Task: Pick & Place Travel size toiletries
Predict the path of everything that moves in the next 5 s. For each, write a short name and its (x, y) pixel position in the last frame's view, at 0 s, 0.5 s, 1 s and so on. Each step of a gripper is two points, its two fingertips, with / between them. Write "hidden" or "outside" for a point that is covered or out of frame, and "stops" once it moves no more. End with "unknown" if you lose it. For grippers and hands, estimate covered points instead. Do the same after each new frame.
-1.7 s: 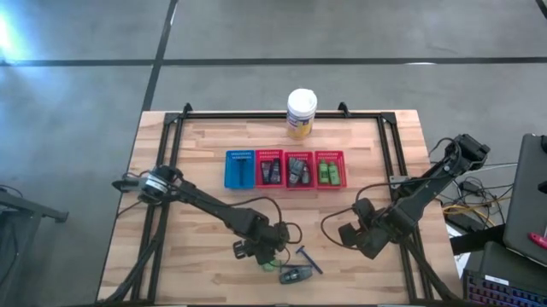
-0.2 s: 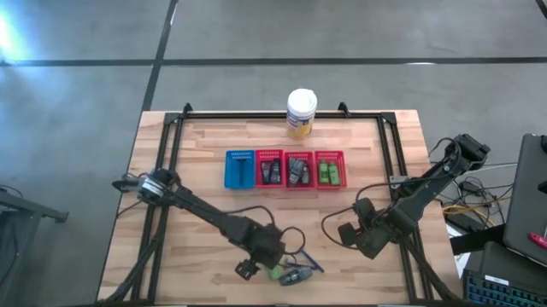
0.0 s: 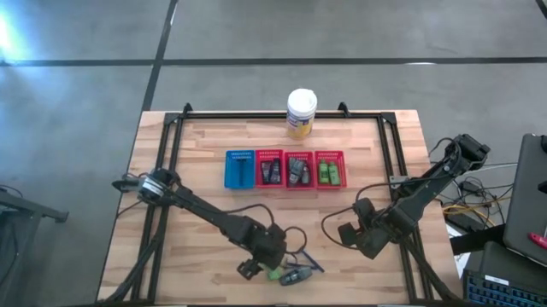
small green bottle: (275, 272) (276, 272) (277, 272) (283, 260) (295, 227) (292, 208) (295, 202) (297, 199) (298, 196) stops
robot's left gripper: (275, 255)/(263, 270) (275, 263)/(262, 274) (273, 264)/(262, 274) (274, 253)/(269, 261) (292, 218)/(292, 228) (290, 203)/(290, 212) (293, 197)/(294, 206) (295, 196)/(296, 205) (298, 194)/(298, 203) stops
robot's right gripper: (344, 232)/(360, 225) (344, 232)/(360, 225) (344, 231)/(360, 225) (332, 241)/(345, 234) (303, 222)/(314, 215) (309, 215)/(321, 211) (299, 211)/(310, 207) (297, 201)/(306, 199) (297, 196)/(305, 194) stops

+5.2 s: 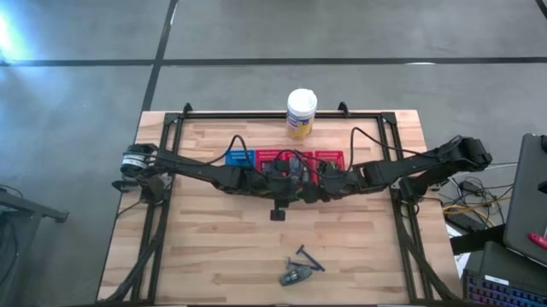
small green bottle: (299, 194) (301, 193) (304, 192) (322, 172) (327, 171) stops
robot's left gripper: (299, 189)/(299, 198) (299, 190)/(299, 199) (299, 189)/(299, 200) (281, 177)/(281, 192) (266, 186)/(268, 199) (263, 196)/(263, 209) (264, 217)/(259, 230) (254, 231)/(256, 243) (236, 234)/(235, 247) (225, 216)/(223, 230) (223, 208)/(222, 221)
robot's right gripper: (298, 196)/(306, 196) (298, 195)/(305, 195) (302, 193)/(306, 193) (330, 170)/(334, 170) (331, 170)/(338, 169) (327, 182)/(340, 177) (326, 235)/(333, 221) (321, 256)/(327, 243) (317, 261)/(325, 248) (315, 268)/(323, 257) (314, 265)/(319, 253)

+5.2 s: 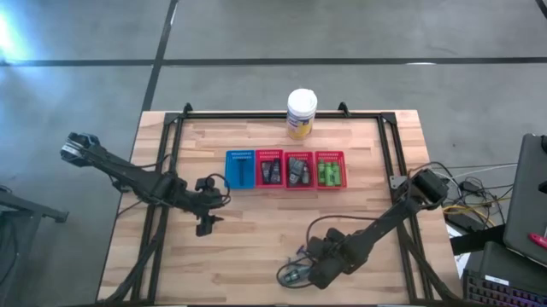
dark blue razor: (311, 258) (311, 258) (307, 251) (283, 211) (270, 186) (269, 197) (269, 200) (269, 200) (262, 200) (230, 186) hidden
robot's left gripper: (223, 206)/(223, 219) (225, 205)/(224, 219) (227, 204)/(225, 218) (244, 188)/(242, 202) (258, 186)/(255, 195) (271, 187)/(267, 193) (273, 191)/(270, 195) (274, 191)/(272, 194) (269, 192)/(268, 193) (236, 176)/(235, 177) (236, 168)/(234, 169)
robot's right gripper: (313, 265)/(318, 252) (315, 265)/(320, 257) (313, 260)/(314, 259) (287, 224)/(288, 223) (268, 194)/(268, 194) (267, 204)/(268, 204) (271, 207)/(271, 207) (269, 207)/(270, 207) (267, 205)/(272, 205) (293, 186)/(303, 184) (298, 182)/(306, 179)

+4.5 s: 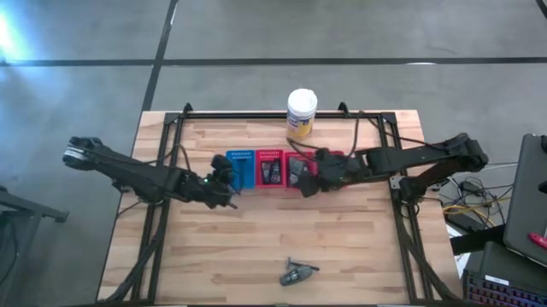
dark blue razor: (230, 186) hidden hidden hidden (246, 172) stops
robot's left gripper: (236, 176)/(235, 177) (236, 168)/(234, 169) (242, 167)/(240, 168) (246, 168)/(244, 170) (244, 155)/(236, 161) (242, 185)/(238, 195) (233, 216)/(228, 228) (227, 227)/(222, 239) stops
robot's right gripper: (293, 186)/(303, 184) (298, 182)/(306, 179) (299, 188)/(307, 185) (299, 189)/(307, 185) (300, 192)/(307, 188) (309, 238)/(316, 231) (307, 289)/(308, 275) (306, 288)/(302, 265) (305, 288)/(300, 267) (306, 292)/(302, 274) (304, 289)/(302, 275)

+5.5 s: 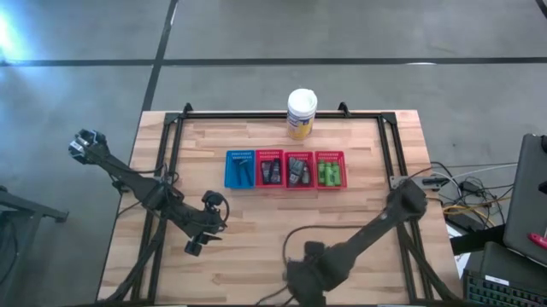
gray toiletry bottle: (297, 271) (314, 194) hidden (291, 171) stops
robot's left gripper: (226, 227)/(221, 239) (229, 220)/(225, 233) stops
robot's right gripper: (308, 286)/(308, 273) (311, 210)/(323, 208) (303, 183)/(315, 183) (299, 178)/(311, 177) (295, 174)/(310, 171) (297, 214)/(311, 200) (316, 285)/(321, 262) (301, 273)/(306, 251) (296, 271)/(299, 251) (299, 269)/(300, 260) (298, 262)/(299, 260)

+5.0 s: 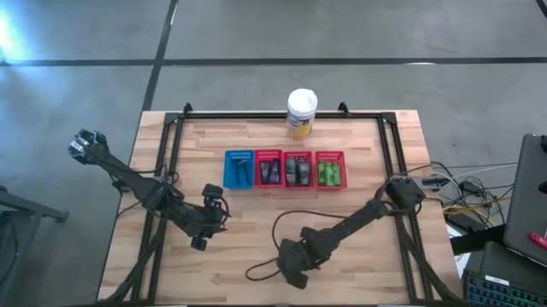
razor with gray head: hidden (271, 170) (260, 166) (253, 170) (251, 171) (250, 171) (248, 171) (240, 168) stops
robot's left gripper: (230, 217)/(227, 229) (235, 195)/(234, 207) (244, 186)/(246, 198) (245, 177)/(244, 191) (256, 173)/(254, 186) (260, 177)/(257, 186) (258, 172)/(258, 173) (243, 167)/(244, 169) (235, 170)/(237, 170) stops
robot's right gripper: (298, 262)/(299, 260) (279, 191)/(280, 191) (255, 159)/(256, 158) (250, 165)/(251, 163) (248, 167)/(249, 166) (248, 168)/(249, 166) (249, 174)/(253, 169) (261, 177)/(274, 168) (267, 174)/(280, 166) stops

